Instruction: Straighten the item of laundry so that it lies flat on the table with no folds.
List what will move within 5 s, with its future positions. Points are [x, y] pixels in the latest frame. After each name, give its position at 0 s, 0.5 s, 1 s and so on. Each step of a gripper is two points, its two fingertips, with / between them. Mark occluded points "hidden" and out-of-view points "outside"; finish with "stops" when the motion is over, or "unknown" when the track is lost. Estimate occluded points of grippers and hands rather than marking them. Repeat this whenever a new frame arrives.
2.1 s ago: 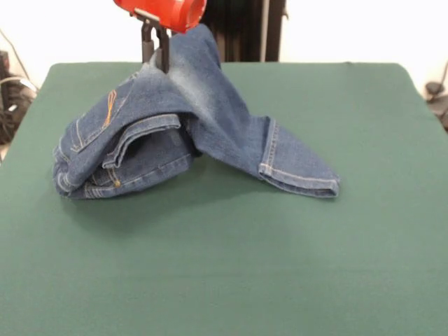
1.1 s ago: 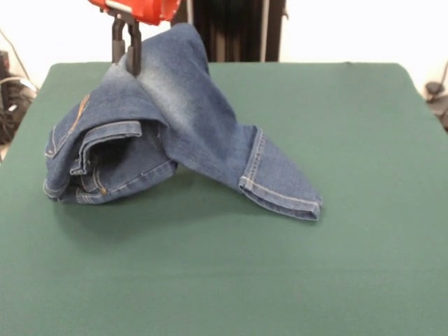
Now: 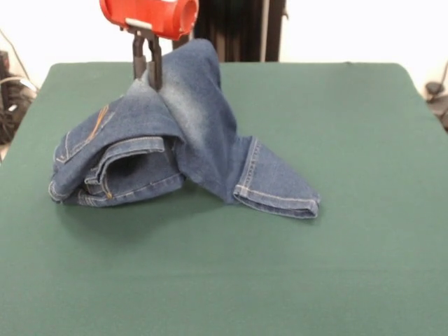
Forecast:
blue denim jeans: [174, 140] [175, 147] [176, 143] [181, 126] [182, 114] [179, 112] [180, 109] [183, 106] [189, 101] [190, 93] [187, 76]
gripper: [150, 85]/[148, 84] [163, 95]/[161, 94] [163, 85]/[161, 85] [158, 59]/[156, 58] [149, 43]/[148, 43] [143, 42]/[141, 41] [145, 40]/[143, 40] [148, 34]/[146, 34] [155, 26]/[153, 25] [156, 16]/[154, 15] outside

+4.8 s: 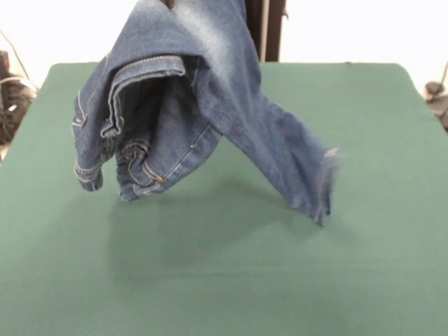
blue denim jeans: [189, 83] [182, 62] [174, 45] [166, 30] [159, 20] [156, 13] [153, 7] [154, 2] [161, 0] stops
gripper: [156, 1]/[154, 0] outside outside outside outside outside outside outside outside outside outside

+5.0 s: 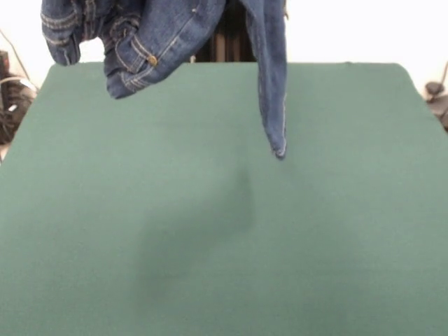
blue denim jeans: [162, 0] [157, 0] [155, 0] [188, 141] [202, 197] stops

